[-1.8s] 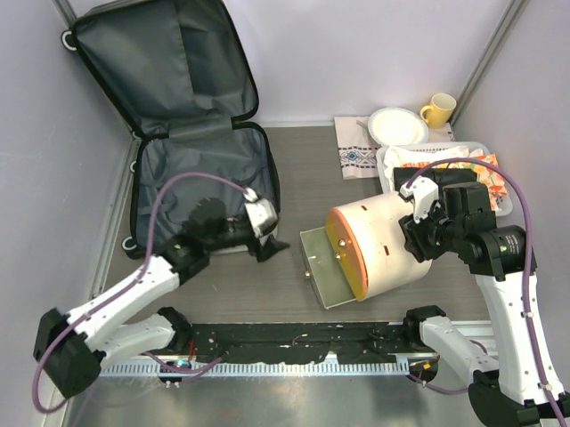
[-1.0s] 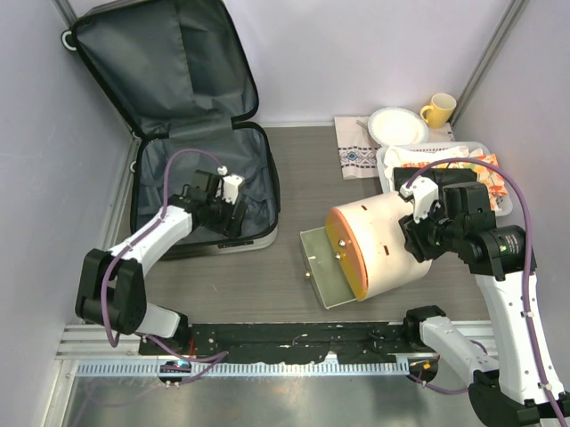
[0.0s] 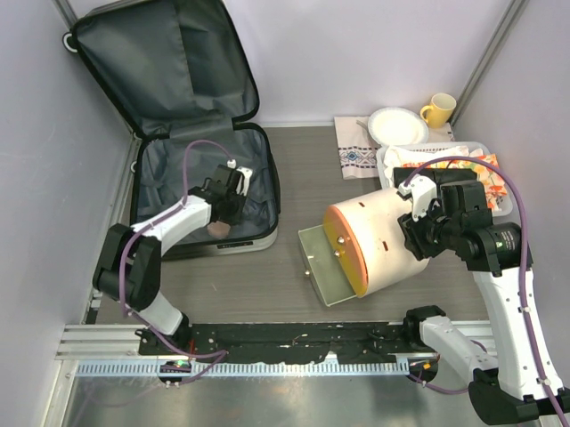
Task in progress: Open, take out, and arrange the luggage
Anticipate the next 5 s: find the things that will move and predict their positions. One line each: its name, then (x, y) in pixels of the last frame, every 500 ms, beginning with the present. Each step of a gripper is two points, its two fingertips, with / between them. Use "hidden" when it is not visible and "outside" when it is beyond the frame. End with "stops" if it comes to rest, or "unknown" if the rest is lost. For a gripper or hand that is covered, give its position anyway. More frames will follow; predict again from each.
pink octagonal compact: (218, 230) (212, 231) (210, 231) (210, 231) (211, 232) (213, 232) (221, 225) (238, 213) (291, 239) (319, 256) (324, 258)
robot's left gripper: (234, 219)/(235, 220) (217, 218)/(238, 229) (206, 226)/(228, 234) (215, 224)/(223, 226) (204, 226)/(231, 234) (205, 233)/(230, 238) (209, 222)/(229, 226) (237, 207)/(256, 216) (289, 241)/(302, 258) (318, 240)/(331, 258) (317, 246)/(330, 264)

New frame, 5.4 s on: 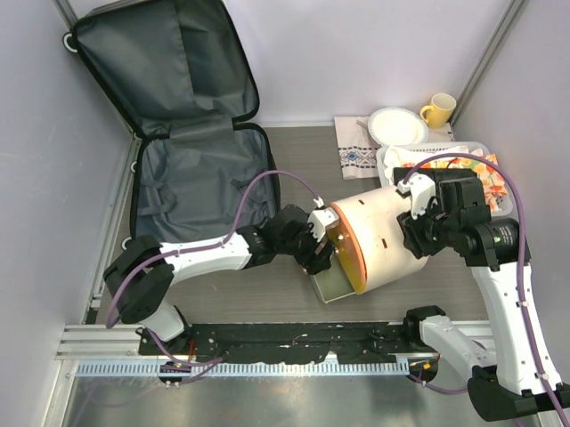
pink octagonal compact: (324, 259) (329, 266) (329, 266) (336, 263) (349, 259) hidden hidden hidden hidden hidden hidden
grey-green drawer: (330, 262) (330, 262) (330, 262) (338, 258) (355, 249) (361, 246) (361, 246) (360, 246) (359, 246) (353, 246) (351, 246)
robot's left gripper: (316, 247)/(330, 265) (304, 236)/(322, 261) (287, 268)/(287, 269) (314, 254)/(314, 255) (329, 244)/(331, 246) (329, 239)/(333, 243) (237, 182)/(245, 186) (207, 239)/(216, 242) (202, 239)/(215, 244) (212, 204)/(226, 212) (292, 205)/(301, 218)
robot's right gripper: (405, 245)/(417, 237) (405, 247)/(416, 239) (404, 250)/(416, 242) (402, 260)/(413, 252) (401, 261)/(412, 254) (400, 261)/(411, 254) (396, 229)/(409, 221) (398, 187)/(420, 182) (423, 197)/(442, 196) (419, 234)/(436, 229) (429, 243)/(445, 235)

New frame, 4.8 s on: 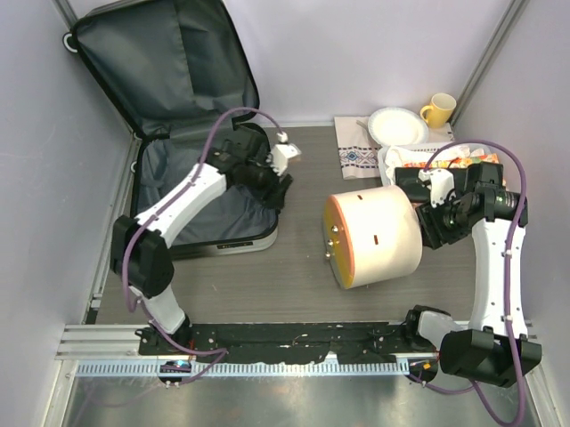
cream rounded drawer organizer: (372, 237) (371, 237) (370, 237) (369, 238) (373, 250) (381, 265) (385, 266) (390, 264) (405, 259) (422, 256) (428, 257)
grey-green drawer: (351, 246) (350, 246) (350, 246) (349, 247) (353, 261) (359, 278) (362, 278) (368, 275) (380, 267) (396, 259) (403, 260)
robot's left gripper: (274, 193)/(284, 206) (298, 206)/(308, 219) (312, 200)/(321, 215) (303, 153)/(315, 164) (348, 200)/(356, 213) (370, 198)/(379, 212) (361, 199)/(372, 211) (309, 221)/(316, 232) (352, 229)/(361, 239) (368, 232)/(378, 242) (367, 260)/(371, 274)
robot's right gripper: (424, 243)/(440, 236) (422, 253)/(438, 245) (431, 237)/(449, 227) (429, 193)/(451, 186) (416, 198)/(436, 192) (412, 203)/(431, 197) (409, 205)/(427, 198) (406, 206)/(424, 200) (408, 204)/(427, 198) (409, 207)/(428, 201) (407, 207)/(427, 203)

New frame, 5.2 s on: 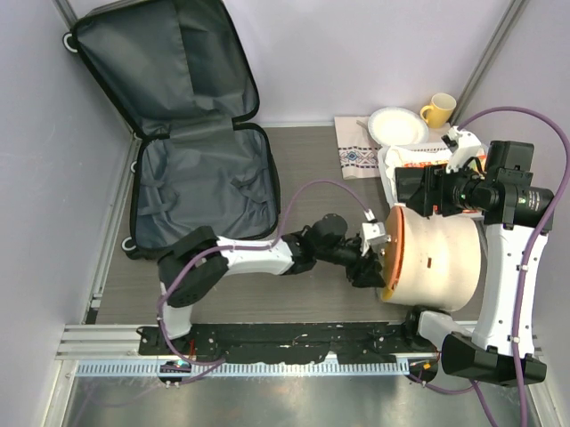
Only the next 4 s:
cream rounded drawer organizer: (430, 258) (441, 257) (448, 257) (454, 254) (465, 254) (491, 254) (500, 255) (505, 258) (509, 260)
grey-green drawer: (405, 261) (417, 262) (424, 263) (425, 262) (432, 265) (453, 268) hidden hidden hidden
robot's left gripper: (381, 268)/(385, 282) (405, 259)/(412, 272) (326, 226)/(336, 239) (273, 208)/(288, 213) (265, 214)/(280, 216) (268, 212)/(282, 214) (268, 211)/(283, 213) (265, 205)/(286, 209) (225, 153)/(250, 158)
robot's right gripper: (408, 204)/(427, 200) (410, 208)/(430, 204) (387, 235)/(399, 223) (377, 264)/(383, 252) (406, 271)/(410, 261) (440, 277)/(446, 267) (436, 255)/(444, 244) (408, 214)/(420, 200) (336, 156)/(360, 144)

